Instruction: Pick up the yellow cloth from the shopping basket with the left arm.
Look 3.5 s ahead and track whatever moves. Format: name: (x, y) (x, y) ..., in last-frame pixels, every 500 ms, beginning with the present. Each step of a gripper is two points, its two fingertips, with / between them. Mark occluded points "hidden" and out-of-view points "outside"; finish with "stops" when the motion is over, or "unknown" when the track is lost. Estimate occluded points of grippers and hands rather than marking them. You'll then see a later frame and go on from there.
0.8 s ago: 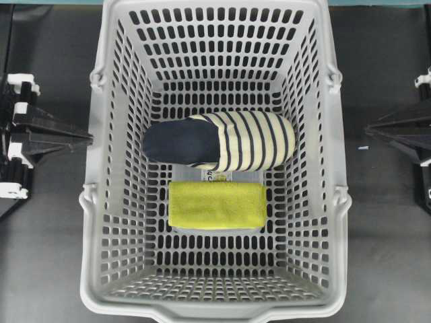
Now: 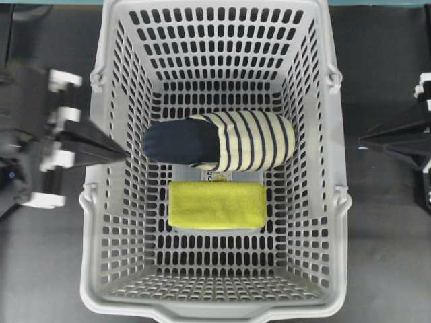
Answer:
yellow cloth: (217, 205) (217, 205) (217, 205) (217, 205) (215, 203) (217, 200) (226, 182) (230, 174)
left gripper: (128, 154)/(127, 158) (172, 152)/(171, 184) (202, 157)/(199, 207) (207, 176)/(201, 223) (203, 188)/(201, 212) (203, 191)/(202, 202) (205, 169)/(204, 181) (210, 162)/(209, 173)
right gripper: (358, 137)/(358, 141) (359, 126)/(364, 154) (360, 118)/(367, 161) (360, 115)/(366, 157) (361, 114)/(368, 157) (365, 112)/(372, 156) (370, 108)/(376, 153) (374, 107)/(380, 152)

